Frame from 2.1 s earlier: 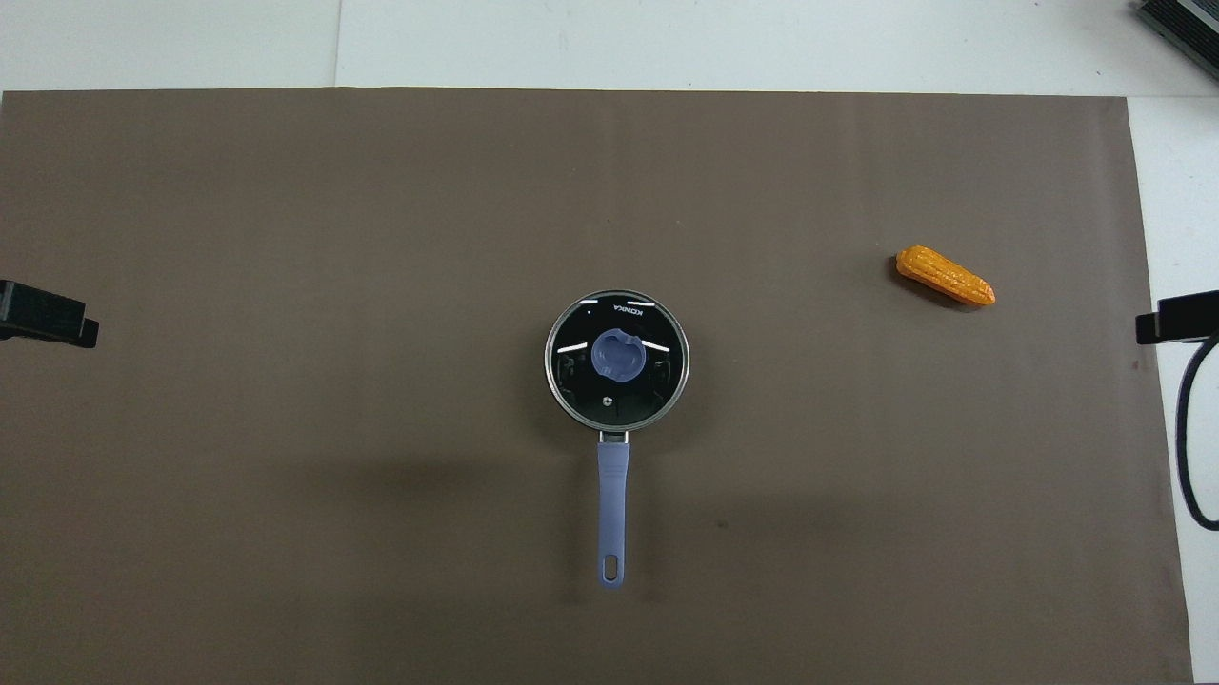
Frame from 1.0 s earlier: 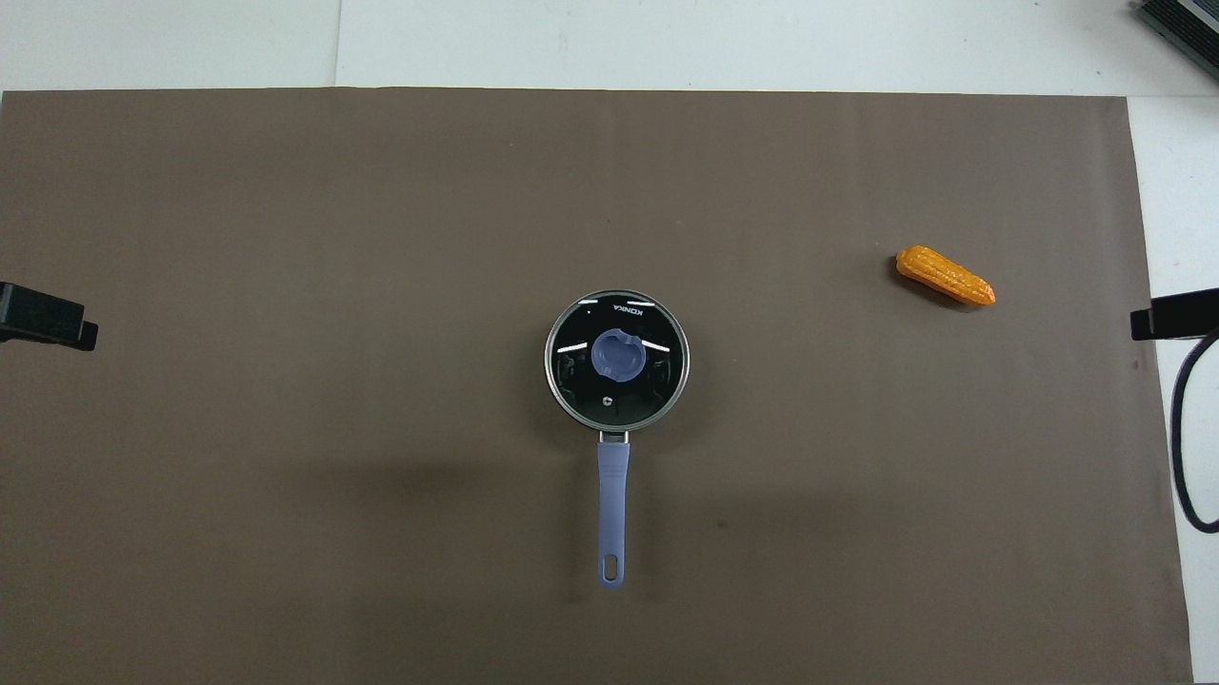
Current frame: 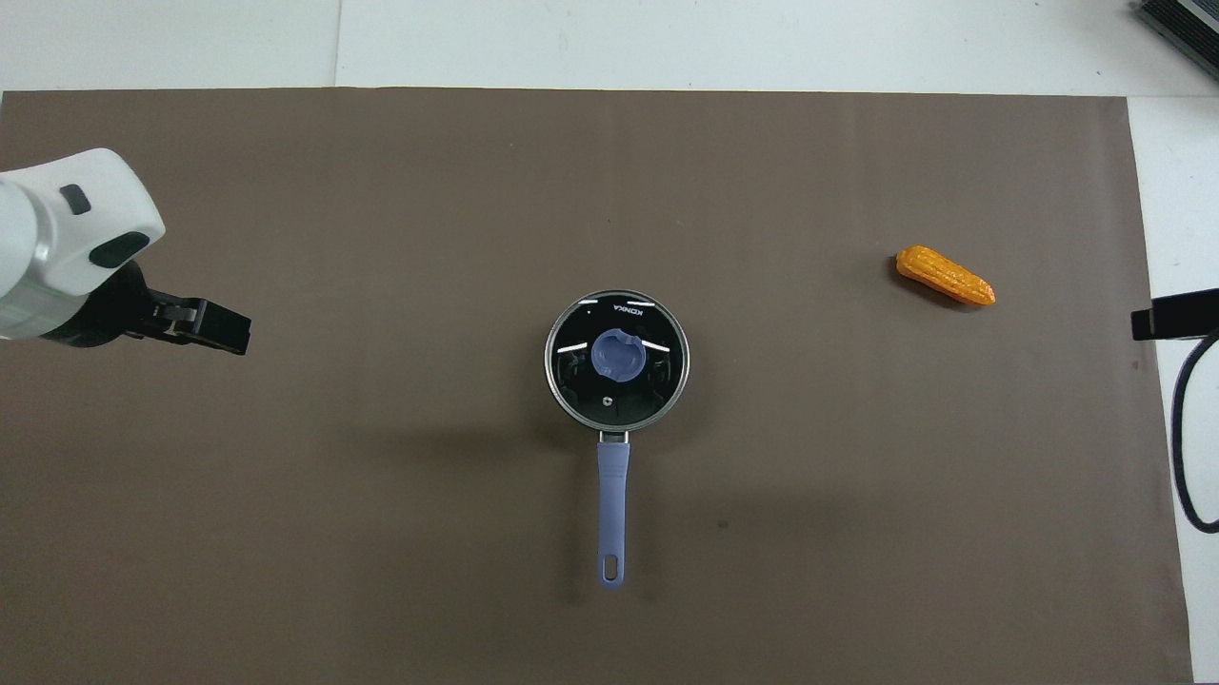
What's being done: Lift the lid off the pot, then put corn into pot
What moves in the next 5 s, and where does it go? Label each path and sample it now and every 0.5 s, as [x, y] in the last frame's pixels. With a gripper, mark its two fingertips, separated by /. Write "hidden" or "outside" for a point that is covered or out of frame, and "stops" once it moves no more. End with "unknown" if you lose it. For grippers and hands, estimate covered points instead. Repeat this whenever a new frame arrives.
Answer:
glass lid with blue knob: [617, 360] [617, 360] [617, 360] [617, 360] [617, 360] [618, 359] [626, 355] [583, 334] [511, 311] [400, 301] [313, 314]
orange corn cob: [945, 276] [945, 276] [945, 276] [945, 276] [945, 276] [945, 276] [945, 276] [945, 276] [945, 276] [953, 254] [977, 235]
robot's left gripper: [238, 341]/[142, 326] [407, 347]/[320, 339] [525, 347]/[445, 348] [617, 335]/[539, 344] [663, 349]/[589, 360] [641, 340]/[587, 347] [634, 336]/[589, 342] [612, 319]/[565, 327] [517, 287]/[468, 288] [407, 274]/[360, 269] [314, 294]/[268, 282]
robot's right gripper: outside/[1143, 325] outside/[1145, 327] [1199, 320]/[1094, 324] [1102, 265]/[1016, 298] [1011, 238]/[965, 301] [967, 230]/[943, 293] [963, 235]/[941, 296] [956, 239]/[934, 300] [948, 253]/[929, 298] [946, 244]/[935, 269] [982, 212]/[962, 236]

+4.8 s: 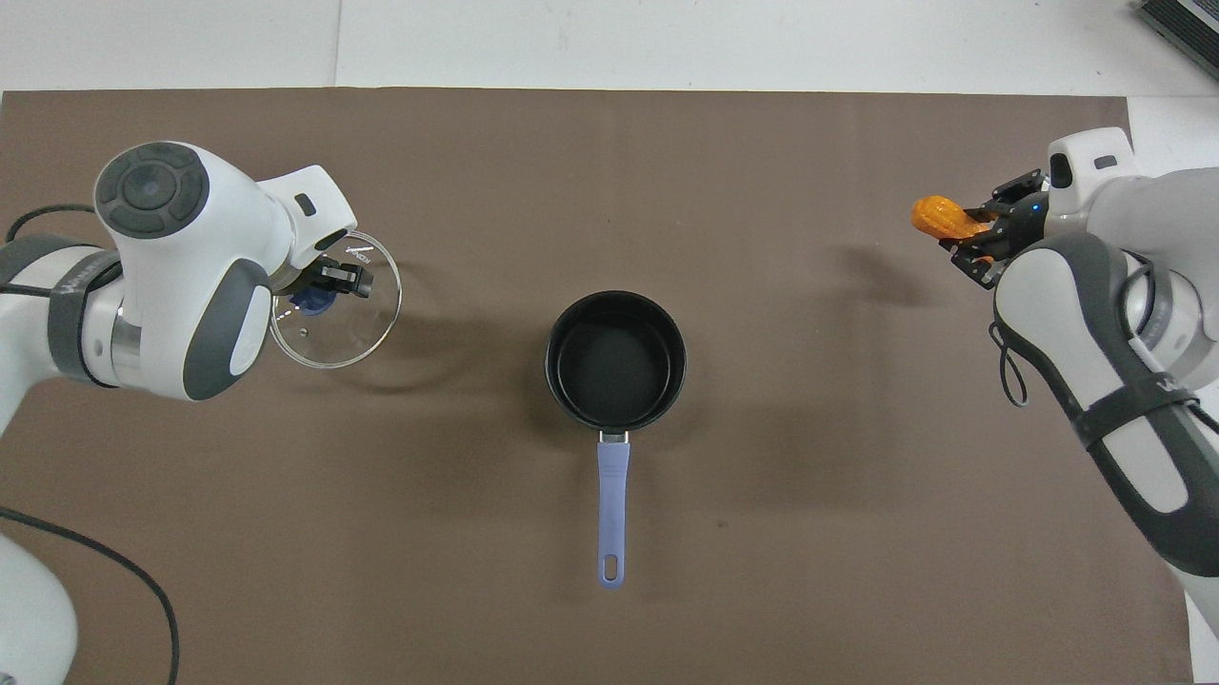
glass lid with blue knob: [333, 299] [282, 337] [272, 358] stops
orange corn cob: [962, 230] [1001, 244] [956, 286] [839, 307] [685, 319] hidden hidden hidden hidden [621, 367] [621, 367]
robot's left gripper: [341, 283]/[295, 273] [289, 324]/[245, 310] [281, 348]/[231, 331] [277, 328]/[203, 306] [273, 296]/[195, 292] [219, 275]/[129, 275] [170, 280]/[71, 278] [133, 285]/[27, 281] [136, 303]/[31, 296] stops
robot's right gripper: [963, 216]/[947, 242] [1005, 228]/[980, 249] [964, 272]/[933, 288] [879, 294]/[845, 305] [705, 308]/[673, 318] [647, 310]/[616, 320] [631, 338]/[602, 348] [629, 345]/[602, 356] [643, 333]/[596, 357] [738, 265]/[662, 292] [910, 228]/[821, 239]

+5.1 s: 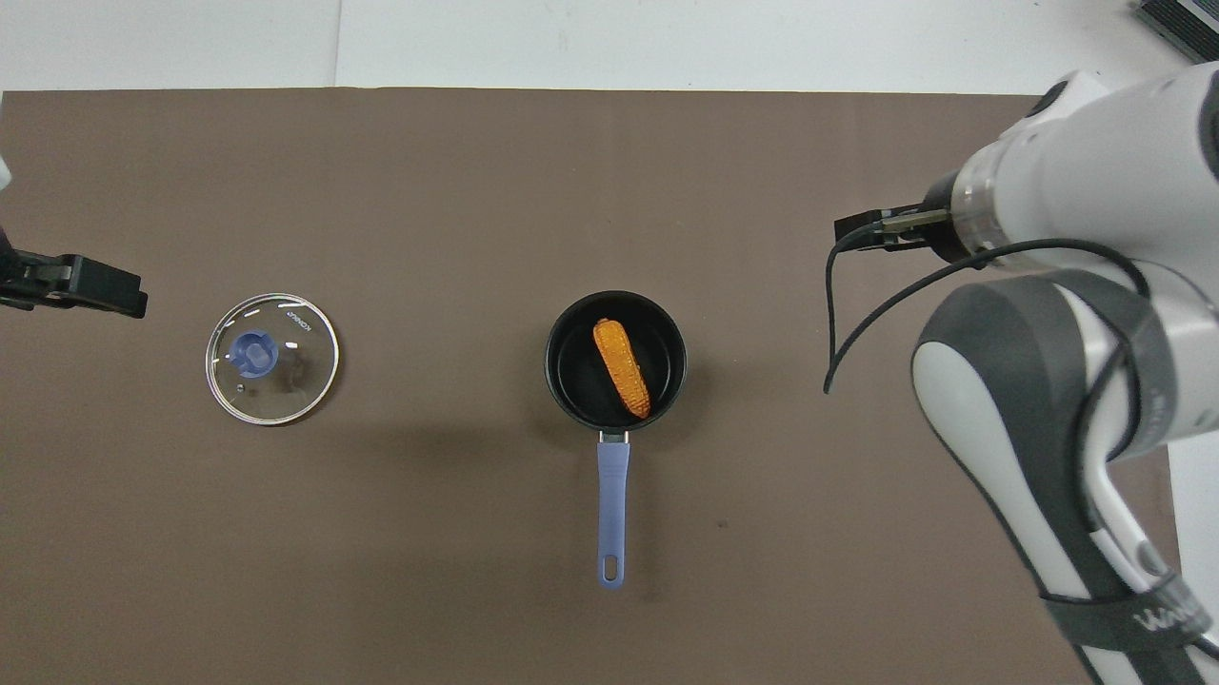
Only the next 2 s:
robot's right gripper: [943, 230]/[852, 238] [1106, 282]/[1005, 284] [1172, 316]/[1069, 315] [1200, 319]/[1096, 314] [1217, 316]/[1109, 312]

